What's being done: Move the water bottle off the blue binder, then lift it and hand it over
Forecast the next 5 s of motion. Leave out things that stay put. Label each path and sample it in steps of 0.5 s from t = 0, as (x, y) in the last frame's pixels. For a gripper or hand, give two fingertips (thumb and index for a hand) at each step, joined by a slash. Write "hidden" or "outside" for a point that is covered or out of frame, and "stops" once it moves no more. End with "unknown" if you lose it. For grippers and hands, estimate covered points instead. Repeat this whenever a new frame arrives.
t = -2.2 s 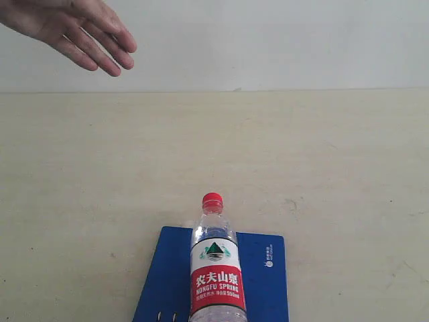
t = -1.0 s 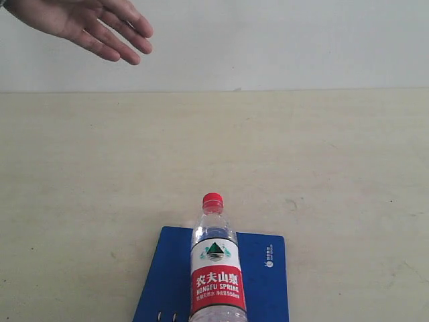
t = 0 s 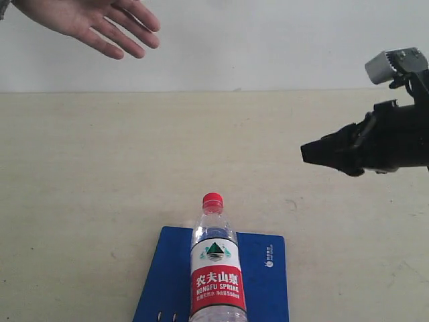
clear water bottle with red cap and label: (217, 268) (217, 268) (216, 269) (216, 272) (239, 254) (294, 208) (348, 161) (353, 124) (357, 119) (373, 131) (373, 131)
human hand: (139, 0)/(158, 28) (156, 0)/(175, 26) (155, 0)/(175, 37) (167, 0)/(187, 46) (175, 1)/(195, 44) (173, 0)/(195, 37) (171, 0)/(194, 30) (176, 0)/(199, 28) (179, 0)/(203, 28) (172, 0)/(197, 26) (164, 0)/(188, 19)
robot's right gripper: (303, 152)/(322, 145) (226, 163)/(250, 169) (207, 194)/(229, 205) (201, 204)/(221, 212) (182, 211)/(198, 218) (215, 174)/(225, 179) (336, 96)/(346, 93) (351, 56)/(365, 47) (351, 67)/(371, 55) (309, 1)/outside (261, 217)/(280, 192)

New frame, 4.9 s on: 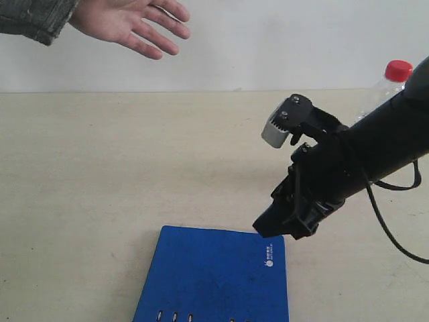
blue ring binder: (216, 279) (216, 279) (216, 279) (216, 279) (216, 279) (216, 278) (205, 285) (185, 296) (173, 304) (189, 289) (212, 269)
human hand: (164, 0)/(188, 19) (164, 0)/(188, 21) (161, 0)/(184, 18) (155, 0)/(178, 8) (149, 0)/(171, 4) (151, 0)/(175, 6) (160, 0)/(184, 5) (154, 0)/(175, 2) (150, 0)/(173, 7) (148, 0)/(171, 8) (146, 0)/(168, 7)
robot's left gripper: outside outside outside (31, 291)/(38, 284) (83, 285)/(101, 282) (117, 305)/(135, 284) (130, 310)/(146, 294) (137, 316)/(152, 306) (149, 275)/(160, 266) (150, 273)/(161, 264) (157, 232)/(167, 222)
robot's right gripper: (258, 230)/(273, 201) (260, 229)/(282, 208) (244, 212)/(265, 194) (230, 228)/(251, 217) (231, 235)/(256, 225) (230, 240)/(246, 210) (246, 261)/(263, 239) (218, 275)/(231, 266) (203, 285)/(211, 278) (188, 304)/(194, 295) (207, 246)/(208, 245)

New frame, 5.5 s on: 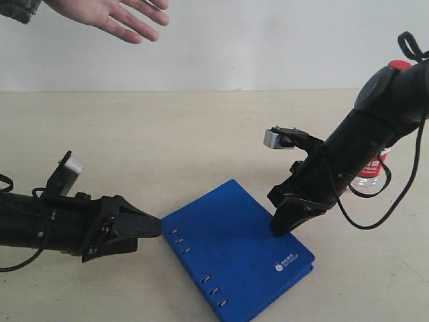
blue ring binder: (235, 250) (237, 249) (238, 248) (233, 250) (238, 237) (245, 216) (228, 215) (209, 219) (209, 240) (241, 257) (245, 214)
human hand: (144, 0)/(166, 7) (143, 0)/(166, 11) (143, 0)/(166, 15) (144, 0)/(167, 19) (145, 0)/(168, 22) (143, 0)/(165, 22) (138, 0)/(160, 18) (134, 0)/(157, 15) (132, 0)/(154, 13) (123, 0)/(145, 15) (119, 0)/(141, 13)
robot's left gripper: (139, 243)/(161, 228) (151, 244)/(177, 230) (166, 245)/(188, 233) (176, 239)/(193, 228) (143, 220)/(160, 205) (158, 226)/(168, 214) (166, 213)/(174, 201) (166, 210)/(174, 193) (190, 160)/(199, 154) (162, 207)/(187, 207) (148, 200)/(173, 194)
robot's right gripper: (277, 232)/(278, 232) (250, 234)/(250, 234) (234, 217)/(245, 217) (223, 227)/(228, 227) (236, 198)/(237, 199) (245, 183)/(245, 183) (220, 174)/(220, 175) (196, 184)/(196, 184) (199, 201)/(199, 201) (217, 227)/(218, 227) (227, 156)/(227, 156)

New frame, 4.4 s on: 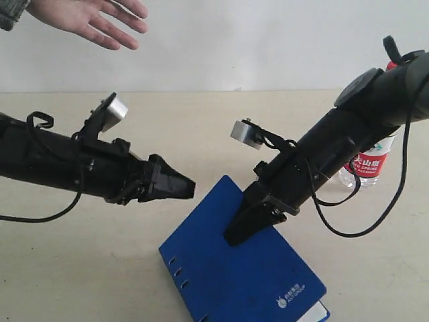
blue ring binder: (240, 266) (244, 222) (249, 190) (254, 202) (252, 214) (247, 227) (235, 246) (233, 246) (223, 246) (214, 244) (193, 246)
human hand: (123, 0)/(145, 15) (120, 0)/(142, 14) (116, 0)/(138, 12) (115, 0)/(137, 13) (113, 0)/(135, 14) (112, 0)/(133, 13) (112, 0)/(134, 10) (108, 0)/(129, 11) (112, 0)/(133, 7) (115, 0)/(137, 4) (111, 0)/(133, 8)
robot's left gripper: (170, 190)/(194, 189) (141, 204)/(168, 199) (180, 208)/(195, 203) (191, 186)/(202, 181) (185, 197)/(200, 192) (188, 197)/(201, 192) (193, 182)/(203, 174) (154, 228)/(178, 215) (163, 258)/(185, 237) (161, 247)/(184, 227) (167, 227)/(186, 210)
robot's right gripper: (228, 239)/(228, 239) (227, 159)/(228, 159) (213, 131)/(213, 131) (231, 149)/(231, 149) (229, 172)/(229, 172) (238, 187)/(259, 184) (276, 218)/(299, 209) (258, 226)/(280, 220) (256, 229)/(277, 225) (235, 218)/(252, 221) (227, 252)/(234, 253)

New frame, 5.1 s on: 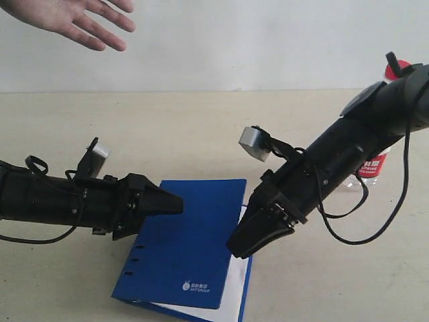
blue ring binder: (188, 247) (202, 241) (222, 227) (222, 215) (217, 207) (196, 185) (203, 193) (210, 190) (218, 188) (193, 176) (147, 159)
human hand: (110, 0)/(131, 9) (107, 0)/(128, 12) (105, 0)/(127, 14) (105, 0)/(127, 16) (105, 0)/(126, 19) (110, 0)/(127, 22) (123, 0)/(131, 19) (124, 0)/(134, 17) (126, 0)/(136, 15) (129, 5)/(135, 20) (134, 13)/(132, 29)
robot's left gripper: (168, 225)/(187, 209) (181, 223)/(196, 209) (186, 227)/(200, 213) (194, 208)/(206, 201) (195, 203)/(202, 201) (169, 174)/(174, 171) (181, 192)/(185, 192) (189, 188)/(197, 187) (200, 191)/(212, 189) (208, 198)/(222, 198) (160, 168)/(180, 172)
robot's right gripper: (227, 250)/(233, 250) (205, 212)/(211, 215) (212, 200)/(212, 200) (215, 205)/(215, 205) (219, 210)/(231, 209) (272, 263)/(293, 245) (274, 236)/(295, 214) (271, 218)/(278, 213) (260, 222)/(266, 218) (258, 227)/(262, 225) (264, 159)/(264, 159)

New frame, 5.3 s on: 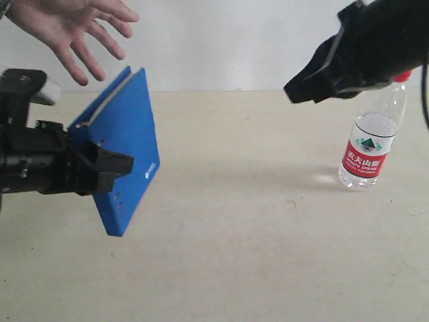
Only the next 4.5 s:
blue ring binder: (119, 149) (79, 133) (76, 131) (143, 123) (182, 60) (198, 73) (211, 83) (215, 88) (212, 85) (206, 78)
human hand: (137, 17)/(130, 34) (116, 58)/(147, 58) (109, 78)/(157, 68) (146, 83)/(126, 62) (178, 17)/(154, 16) (195, 30)/(167, 30) (210, 40)/(178, 41) (217, 43)/(186, 45) (215, 38)/(183, 41) (208, 28)/(176, 32)
robot's left gripper: (106, 153)/(130, 161) (57, 117)/(72, 119) (54, 115)/(69, 117) (38, 113)/(84, 119) (19, 134)/(24, 136) outside stops
robot's right gripper: (292, 90)/(292, 90) (400, 56)/(400, 56) (405, 57)/(405, 57) (405, 57)/(405, 57) (405, 57)/(405, 57) (405, 57)/(405, 57) (394, 61)/(394, 61) (386, 71)/(386, 71) outside outside

